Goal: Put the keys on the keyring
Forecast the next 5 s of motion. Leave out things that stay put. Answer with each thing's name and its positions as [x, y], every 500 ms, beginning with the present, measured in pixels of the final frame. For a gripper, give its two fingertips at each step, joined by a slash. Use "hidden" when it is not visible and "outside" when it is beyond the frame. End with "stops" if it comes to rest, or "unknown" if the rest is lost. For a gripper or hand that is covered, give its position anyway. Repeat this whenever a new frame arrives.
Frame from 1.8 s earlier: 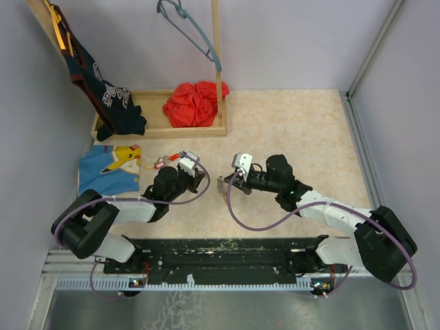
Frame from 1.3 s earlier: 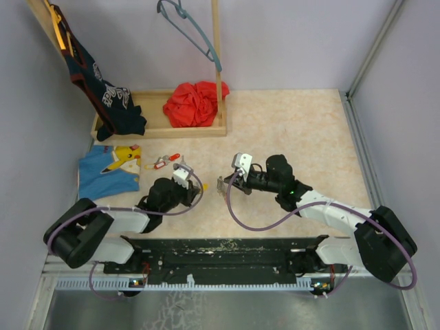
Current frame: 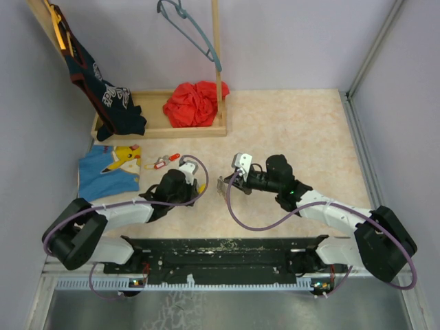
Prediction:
key with yellow tag: [200, 188] [201, 188] hidden hidden [213, 181] [214, 184] [214, 187] hidden hidden hidden hidden
robot's left gripper: [195, 193]/[198, 194] [198, 193]/[198, 193] [202, 181]/[202, 181] [209, 177]/[209, 177] [212, 180]/[212, 180] [214, 184]/[214, 184] stops

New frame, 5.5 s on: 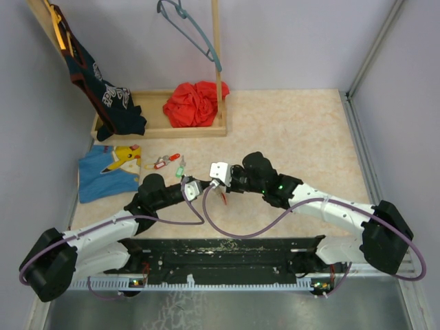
key with yellow tag: hidden hidden [208, 179] hidden hidden hidden hidden hidden hidden hidden [218, 189]
robot's left gripper: [214, 183]/[214, 183] [214, 183]/[214, 183] [209, 179]/[209, 179] [209, 185]/[209, 185] [222, 182]/[224, 184] [213, 173]/[219, 181] [219, 181]/[222, 192] [222, 181]/[224, 188] [224, 183]/[224, 183] [214, 182]/[214, 182] [211, 186]/[211, 186]
robot's right gripper: [220, 179]/[220, 178] [220, 179]/[220, 178] [222, 177]/[222, 177] [229, 175]/[229, 175] [233, 178]/[233, 178] [231, 181]/[231, 180] [228, 181]/[228, 181] [227, 182]/[227, 181] [226, 182]/[226, 182] [223, 184]/[224, 181] [215, 183]/[216, 180]

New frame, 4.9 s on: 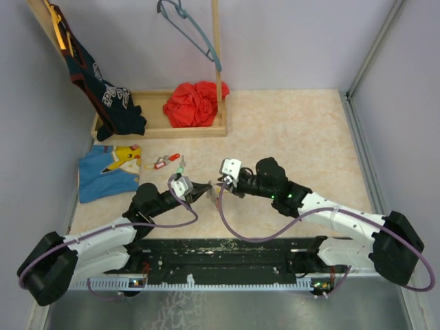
metal keyring with red handle: [214, 196] [216, 197] [217, 199] [217, 199] [215, 197] [205, 192] [200, 189] stops
robot's left gripper: [211, 186]/[211, 186] [212, 188]/[212, 188] [212, 188]/[212, 188] [213, 189]/[213, 190] [212, 188]/[212, 188] [202, 180]/[202, 180] [196, 178]/[196, 178] stops
robot's right gripper: [217, 183]/[217, 180] [214, 186]/[214, 183] [214, 186]/[214, 185] [214, 187]/[214, 187] [213, 188]/[214, 186] [224, 184]/[227, 179] [221, 189]/[225, 185] [222, 189]/[226, 186] [223, 189]/[226, 187] [224, 188]/[227, 186] [228, 190]/[231, 188]

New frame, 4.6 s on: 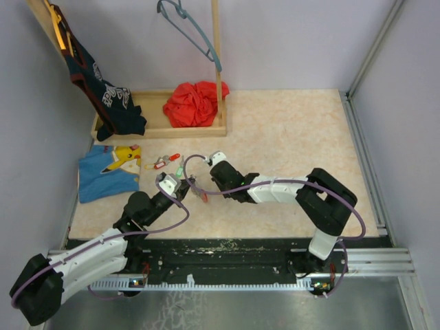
metal keyring with red handle: [199, 190] [199, 190] [199, 190] [199, 190] [200, 190] [200, 190] [199, 190] [202, 192] [215, 194] [218, 200] [219, 203]
key with yellow tag: hidden [222, 192] [222, 192] [223, 192] [223, 192] [222, 192] [223, 192] [229, 181] [231, 185] [226, 191] [225, 195]
robot's left gripper: [194, 178]/[194, 178] [194, 179]/[194, 179] [194, 179]/[194, 179] [194, 179]/[194, 179] [195, 179]/[195, 179] [195, 179]/[195, 179] [195, 180]/[195, 180] [199, 181]/[199, 181] [212, 184]/[212, 184] [217, 190]/[217, 190] [217, 194]/[217, 194]
robot's right gripper: [224, 188]/[227, 186] [227, 188]/[230, 186] [229, 190]/[232, 188] [230, 190]/[232, 189] [229, 190]/[231, 189] [229, 190]/[230, 190] [229, 189]/[229, 189] [231, 179]/[231, 179] [229, 179]/[229, 179] [225, 187]/[225, 187] [224, 194]/[224, 193]

